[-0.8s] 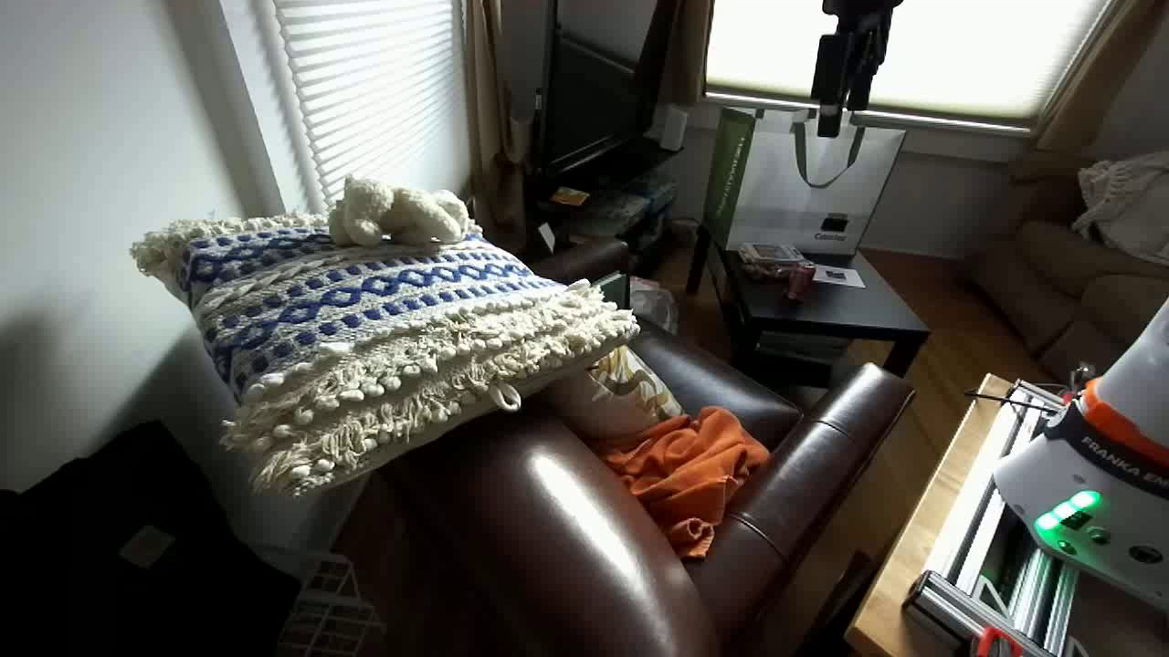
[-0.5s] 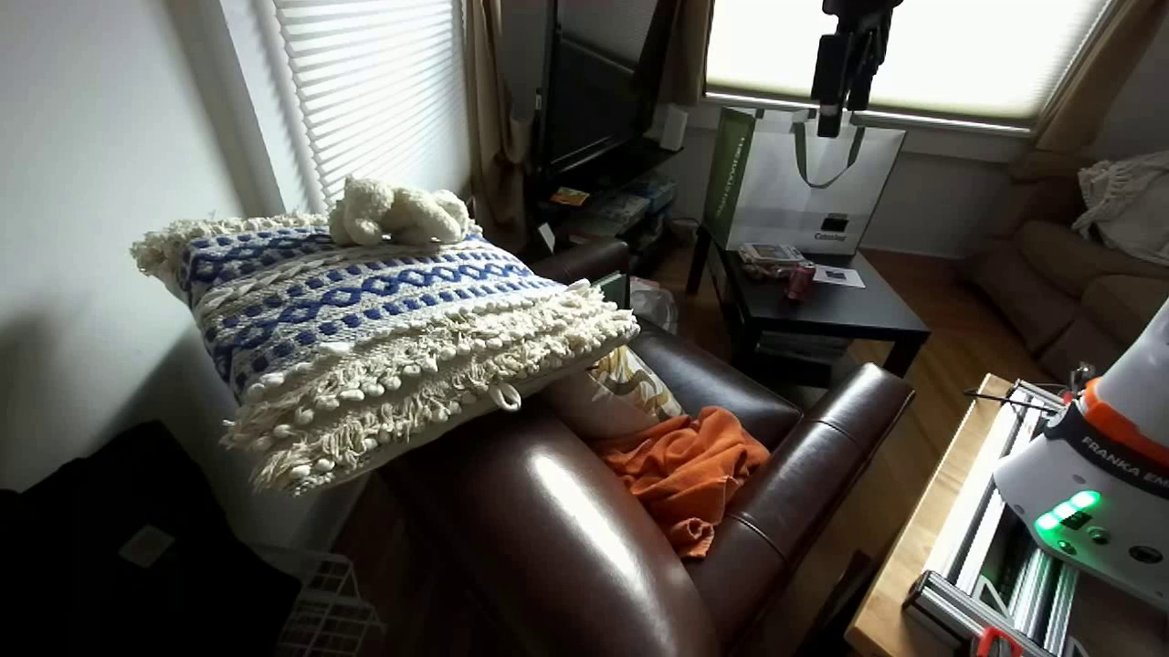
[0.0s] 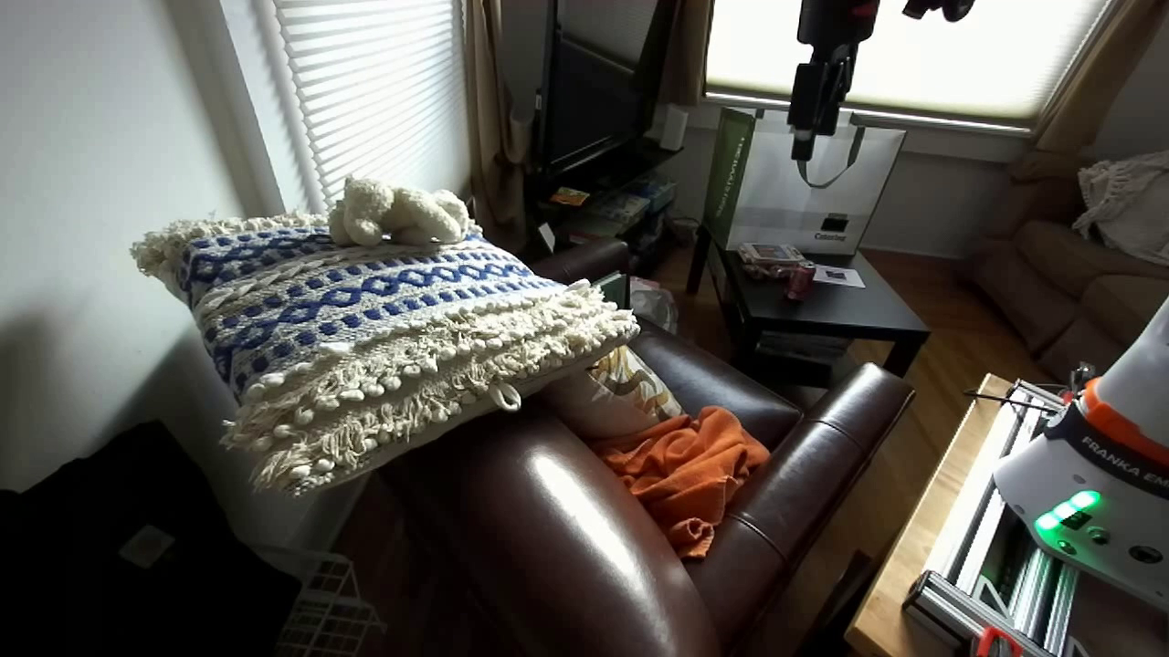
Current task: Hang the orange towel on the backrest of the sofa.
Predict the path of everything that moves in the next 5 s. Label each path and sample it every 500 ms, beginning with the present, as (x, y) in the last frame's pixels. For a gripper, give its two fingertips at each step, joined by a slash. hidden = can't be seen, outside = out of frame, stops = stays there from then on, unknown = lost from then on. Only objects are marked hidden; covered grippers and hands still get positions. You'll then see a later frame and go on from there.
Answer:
gripper: (818, 139)/(797, 163) (758, 265)/(741, 281) (751, 312)/(734, 326) (757, 383)/(743, 399) (732, 449)/(723, 474) (715, 445)/(717, 477) (700, 438)/(708, 473) (691, 448)/(696, 467) (693, 463)/(694, 467) (714, 466)/(715, 470) (698, 418)/(700, 423)

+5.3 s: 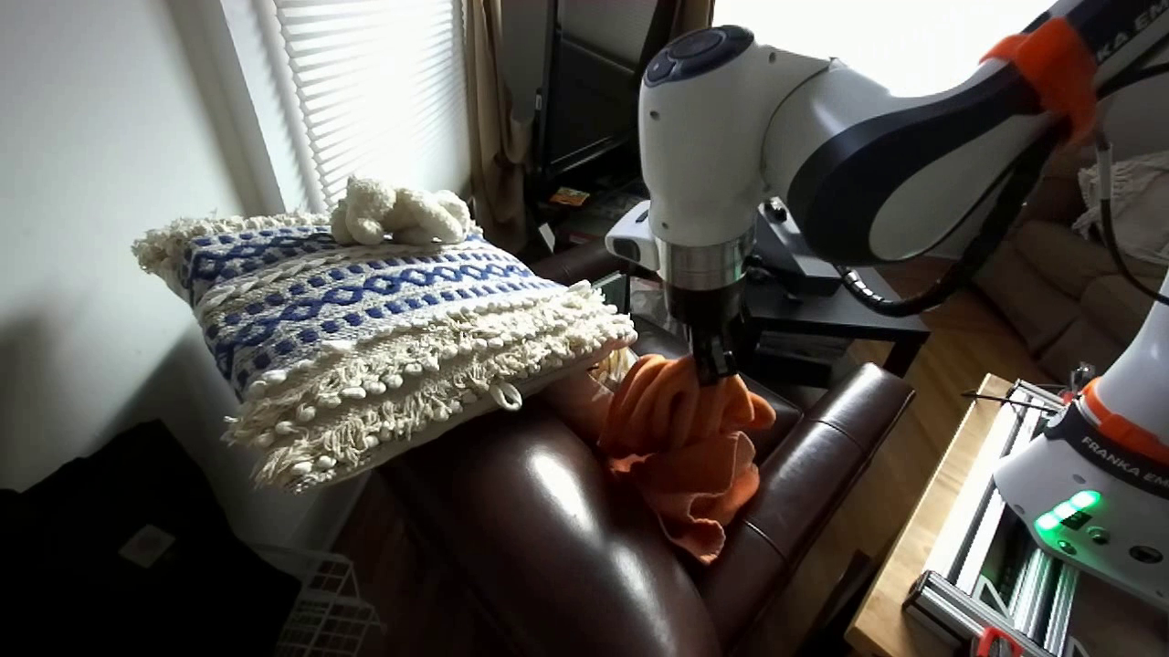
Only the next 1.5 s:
orange towel: (685, 443) (672, 433) (618, 397) (566, 383)
gripper: (703, 374)/(705, 380) (677, 345)/(680, 351) (564, 281)/(570, 289) (477, 246)/(485, 256)

